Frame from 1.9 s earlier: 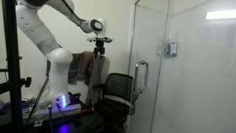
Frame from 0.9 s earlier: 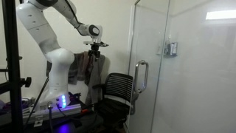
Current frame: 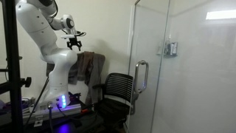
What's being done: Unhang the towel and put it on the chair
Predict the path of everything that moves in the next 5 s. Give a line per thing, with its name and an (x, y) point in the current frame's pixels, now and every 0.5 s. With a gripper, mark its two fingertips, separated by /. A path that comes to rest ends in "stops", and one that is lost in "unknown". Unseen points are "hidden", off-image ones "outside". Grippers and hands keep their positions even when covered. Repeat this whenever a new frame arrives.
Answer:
gripper: (80, 51)/(73, 51) (72, 53)/(65, 51) (65, 54)/(58, 51) (64, 55)/(60, 51) (59, 55)/(57, 51) (61, 53)/(62, 48) (60, 57)/(62, 52) (58, 55)/(59, 50) (54, 53)/(55, 48) (59, 55)/(60, 50) (59, 57)/(60, 52)

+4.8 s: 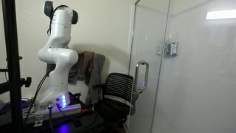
dark gray towel: (63, 68) (63, 68) (63, 68) (63, 68) (63, 68) (63, 68) (63, 66) (66, 60) (75, 52) (83, 44) (89, 43)
gripper: (59, 57)/(60, 51) (60, 56)/(60, 53) (60, 54)/(61, 53) (61, 53)/(62, 51) (61, 54)/(62, 52) (61, 53)/(61, 52) (60, 50)/(60, 50) (66, 40)/(66, 40) (76, 30)/(76, 30) (83, 20)/(83, 20) (90, 16)/(90, 16)

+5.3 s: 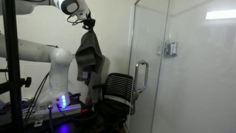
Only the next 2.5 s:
dark gray towel: (89, 55) (98, 68) (103, 73) (108, 75) (109, 89) (109, 103)
gripper: (93, 31)/(93, 31) (100, 46)/(101, 46) (106, 54)/(107, 54) (112, 58)/(112, 58) (113, 52)/(114, 51) (112, 57)/(115, 54)

